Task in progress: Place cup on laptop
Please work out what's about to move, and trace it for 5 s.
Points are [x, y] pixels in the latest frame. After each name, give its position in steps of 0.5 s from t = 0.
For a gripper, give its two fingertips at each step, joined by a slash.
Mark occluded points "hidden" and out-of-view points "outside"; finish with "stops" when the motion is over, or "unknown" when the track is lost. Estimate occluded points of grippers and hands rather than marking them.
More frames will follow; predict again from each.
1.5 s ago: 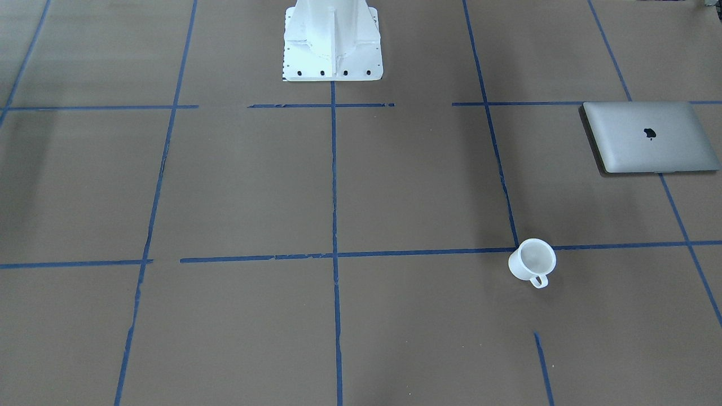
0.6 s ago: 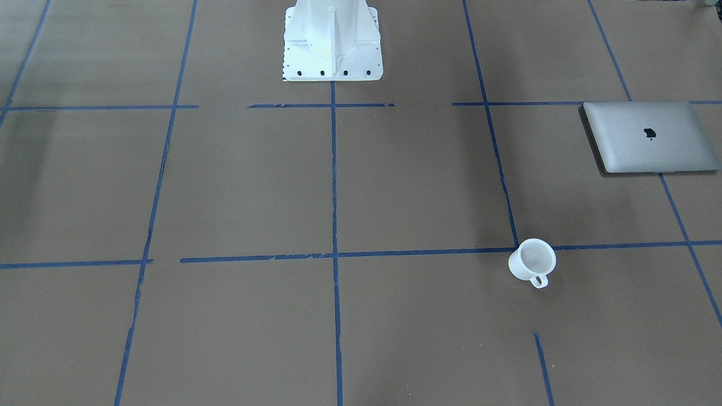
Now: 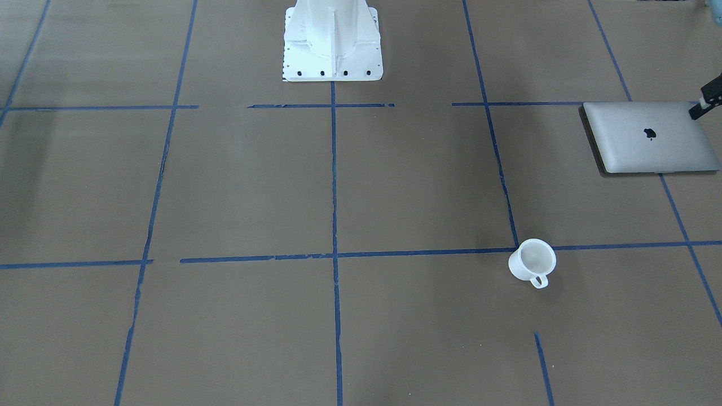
white cup with handle: [532, 261] [532, 261] [532, 260] [531, 259] [529, 257] [528, 255] [544, 242] [579, 198] [638, 127] [649, 124] [658, 122]
robot's left gripper: outside/[691, 119] [638, 205]/[597, 204] [599, 266]/[561, 275] [563, 272]/[528, 285] [548, 274]/[522, 283] [537, 280]/[531, 281] [546, 280]/[540, 282] [591, 213]/[585, 213] [643, 151]/[636, 151] [662, 142]/[655, 141] [665, 142]/[659, 142]

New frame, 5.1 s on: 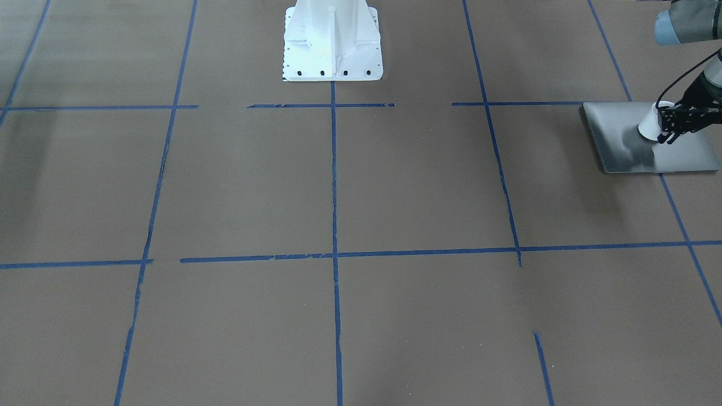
robot's left gripper: [665, 143]/[659, 143] [676, 145]/[655, 143] [706, 138]/[671, 136] outside/[693, 120] outside outside outside outside outside stops

